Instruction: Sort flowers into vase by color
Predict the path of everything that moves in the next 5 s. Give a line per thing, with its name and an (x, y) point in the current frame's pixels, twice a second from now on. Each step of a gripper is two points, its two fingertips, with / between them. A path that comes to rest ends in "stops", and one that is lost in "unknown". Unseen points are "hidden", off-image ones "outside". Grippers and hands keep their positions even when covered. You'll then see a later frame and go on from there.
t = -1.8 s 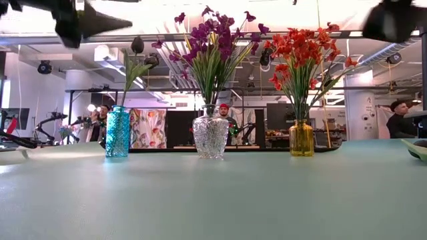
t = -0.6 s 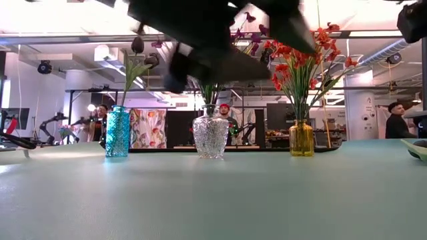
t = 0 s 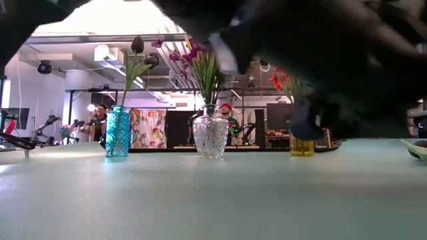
dark tulip with green stem: (418, 149) hidden hidden hidden (292, 157) (289, 160) (287, 162) (285, 162) (278, 164) (275, 165) (275, 165)
robot's left gripper: (420, 126)/outside outside outside (398, 173)/outside (309, 159)/(329, 169) (228, 90)/(244, 98) (182, 53)/(190, 56) (132, 39)/(141, 36) (132, 42)/(140, 39) (173, 89)/(183, 88) (190, 110)/(211, 104)
robot's right gripper: outside outside outside outside outside (404, 81)/(399, 91) (342, 144)/(344, 142) (334, 173)/(335, 171) (286, 132)/(286, 132) (331, 63)/(331, 63) (339, 44)/(339, 44)

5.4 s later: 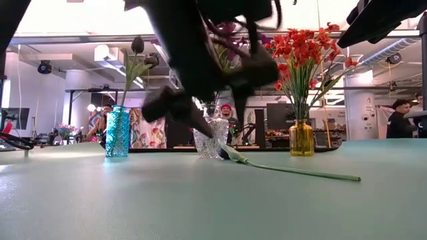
dark tulip with green stem: (275, 165) (282, 165) (295, 166) (257, 163) (205, 124) (193, 72) hidden (243, 6) (175, 13) (107, 20) (113, 26)
robot's left gripper: (213, 134)/(239, 126) (236, 150)/(261, 143) (254, 163)/(279, 160) (244, 164)/(248, 164) (219, 135)/(219, 135) (236, 58)/(236, 58) outside (204, 8)/(204, 8) outside outside outside
robot's right gripper: (340, 44)/(340, 44) (339, 45)/(339, 45) (339, 44)/(339, 44) (341, 45)/(341, 45) (371, 56)/(371, 56) (386, 50)/(386, 50) (383, 43)/(383, 43) (361, 11)/(361, 11) outside outside outside

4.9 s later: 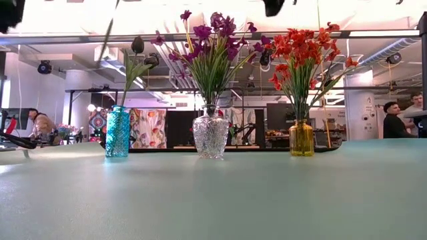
dark tulip with green stem: (110, 27) (124, 21) (143, 27) (153, 31) (169, 37) (206, 45) (206, 51) (193, 51) (157, 48) (128, 48) (107, 43)
robot's left gripper: outside outside outside outside outside outside outside outside outside outside (109, 5)/(109, 5)

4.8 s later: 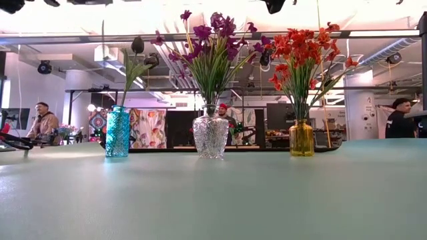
dark tulip with green stem: (104, 43) (111, 44) (113, 44) (116, 44) (117, 56) (118, 67) (113, 73) (111, 79) (114, 86) stops
robot's left gripper: (112, 1)/(112, 1) (111, 16)/(111, 16) (118, 28)/(118, 28) (121, 35)/(121, 35) (123, 42)/(123, 42) (119, 45)/(124, 45) (108, 39)/(121, 42) outside outside outside (52, 13)/(52, 13)
robot's right gripper: outside outside outside outside outside outside outside outside outside outside/(312, 14) outside

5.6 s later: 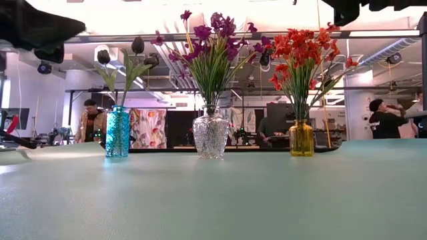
robot's left gripper: (82, 23)/(82, 23) (98, 42)/(98, 42) (95, 38)/(95, 38) (97, 45)/(97, 45) (98, 47)/(98, 47) (99, 50)/(99, 50) (99, 52)/(99, 52) (99, 55)/(99, 55) (100, 58)/(100, 58) stops
robot's right gripper: outside outside/(313, 12) (330, 12)/(318, 22) (336, 33)/(322, 40) (331, 39)/(319, 46) (347, 62)/(333, 67) (346, 57)/(334, 64) (345, 62)/(333, 68) stops

